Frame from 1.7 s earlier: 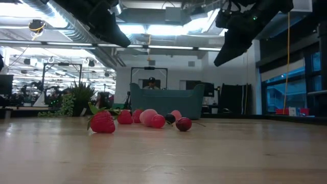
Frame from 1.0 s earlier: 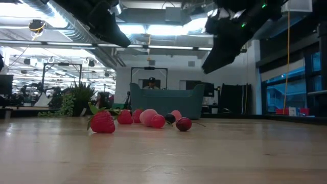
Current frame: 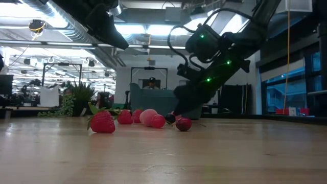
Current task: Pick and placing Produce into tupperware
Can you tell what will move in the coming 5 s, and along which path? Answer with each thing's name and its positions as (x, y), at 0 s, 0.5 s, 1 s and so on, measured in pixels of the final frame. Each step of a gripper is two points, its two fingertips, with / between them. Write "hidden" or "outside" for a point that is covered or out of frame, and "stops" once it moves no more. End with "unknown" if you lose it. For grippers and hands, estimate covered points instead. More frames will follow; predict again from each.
small pink fruit: (175, 116) (174, 114) (172, 112) (170, 91) (171, 55) (178, 51) (172, 73) (160, 89) (156, 95) hidden hidden
robot's left gripper: (126, 48)/(127, 47) (125, 49)/(127, 47) (126, 49)/(127, 47) (126, 49)/(127, 47) (126, 49)/(127, 47) (126, 47)/(127, 48) (131, 42)/(134, 45) (132, 38)/(137, 39) (128, 41)/(133, 42) stops
robot's right gripper: (174, 115)/(181, 111) (170, 119)/(179, 117) (171, 120)/(175, 119) (163, 96)/(167, 97) (165, 48)/(168, 50) (177, 52)/(179, 53) (170, 77)/(172, 77) (159, 92)/(160, 93) (154, 102)/(156, 102) (159, 107)/(161, 108) (157, 108)/(159, 108)

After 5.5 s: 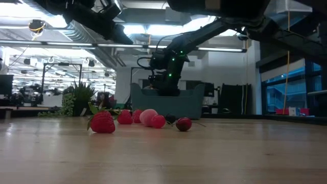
robot's left gripper: (127, 41)/(132, 43) (127, 41)/(132, 43) (127, 41)/(132, 43) (127, 43)/(132, 44) (128, 43)/(134, 42) (138, 39)/(139, 33) (126, 51)/(124, 45) (116, 78)/(114, 77) (91, 82)/(88, 83) (96, 92)/(96, 89) (97, 92)/(100, 88)
robot's right gripper: (160, 110)/(162, 110) (159, 110)/(163, 110) (157, 96)/(161, 97) (168, 86)/(171, 87) (183, 65)/(186, 67) (200, 48)/(201, 54) (203, 52)/(204, 60) (199, 47)/(200, 55) (195, 40)/(196, 48) stops

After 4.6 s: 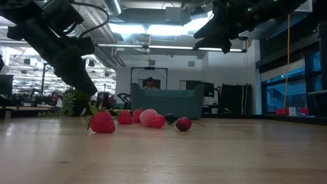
small red cherry: hidden hidden hidden hidden hidden hidden (114, 106) hidden (166, 118) stops
robot's left gripper: (94, 94)/(96, 92) (99, 91)/(102, 87) (96, 102)/(99, 100) (94, 114)/(97, 115) (100, 117)/(103, 117) (101, 119)/(104, 120) (105, 116)/(106, 116) (127, 93)/(127, 93) (127, 93)/(127, 93) (126, 93)/(128, 92) (126, 68)/(128, 65)
robot's right gripper: (194, 37)/(195, 46) (194, 38)/(195, 47) (194, 38)/(195, 47) (194, 38)/(195, 47) (194, 38)/(195, 47) (195, 38)/(195, 47) (195, 39)/(195, 47) (195, 39)/(196, 48) (195, 39)/(196, 48) (195, 39)/(196, 48) (180, 71)/(182, 76)

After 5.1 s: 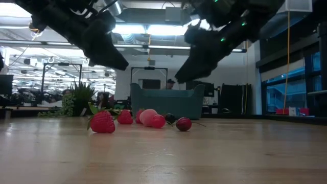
black cherry: (170, 119) (170, 119) (170, 119) (169, 117) (164, 102) (156, 68) (163, 66) (157, 94) hidden hidden hidden
robot's left gripper: (125, 69)/(127, 66) (123, 72)/(125, 69) (123, 71)/(125, 68) (123, 72)/(125, 69) (123, 72)/(125, 69) (121, 75)/(122, 73) stops
robot's right gripper: (176, 78)/(178, 83) (171, 109)/(173, 110) (167, 125)/(168, 123) (166, 125)/(167, 123) (153, 106)/(154, 106) (148, 65)/(150, 65) (159, 65)/(161, 69) (154, 94)/(157, 97) (151, 108)/(154, 109) stops

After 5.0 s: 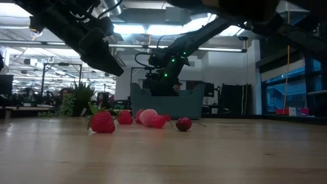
robot's left gripper: (121, 75)/(122, 73) (121, 75)/(122, 73) (120, 75)/(122, 73) (121, 74)/(123, 72) (121, 74)/(123, 72) (122, 73)/(124, 69) (130, 43)/(124, 31) (111, 73)/(99, 67) (112, 85)/(102, 82) (114, 103)/(103, 104) (111, 125)/(100, 132)
robot's right gripper: (150, 108)/(155, 109) (151, 88)/(155, 90) (169, 71)/(172, 73) (195, 53)/(195, 56) (209, 54)/(207, 59) (199, 45)/(194, 55) (195, 36)/(190, 48) (192, 68)/(186, 80) (186, 97)/(181, 103) (185, 94)/(180, 101) (186, 94)/(180, 101)

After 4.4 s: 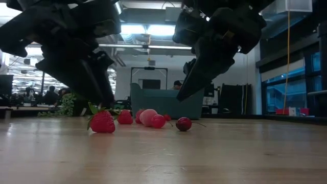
large leafy strawberry: (102, 122) (103, 121) (104, 120) (104, 120) (120, 61) (143, 10) (148, 23) (156, 34) (165, 49) (163, 75) (162, 93)
robot's left gripper: (111, 102)/(100, 102) (111, 124)/(100, 130) (111, 125)/(101, 130) (111, 122)/(104, 126) (128, 65)/(124, 65) (149, 15)/(149, 8) (153, 27)/(153, 19) (165, 33)/(165, 26) (167, 51)/(169, 47) (167, 78)/(169, 76) (165, 97)/(167, 96)
robot's right gripper: (185, 94)/(179, 101) (186, 94)/(180, 101) (186, 94)/(180, 101) (186, 94)/(180, 101) (186, 95)/(181, 101) (187, 95)/(181, 102) (183, 99)/(180, 100) (188, 57)/(188, 53) (214, 15)/(216, 15) (223, 12)/(226, 13) (226, 16)/(229, 17)

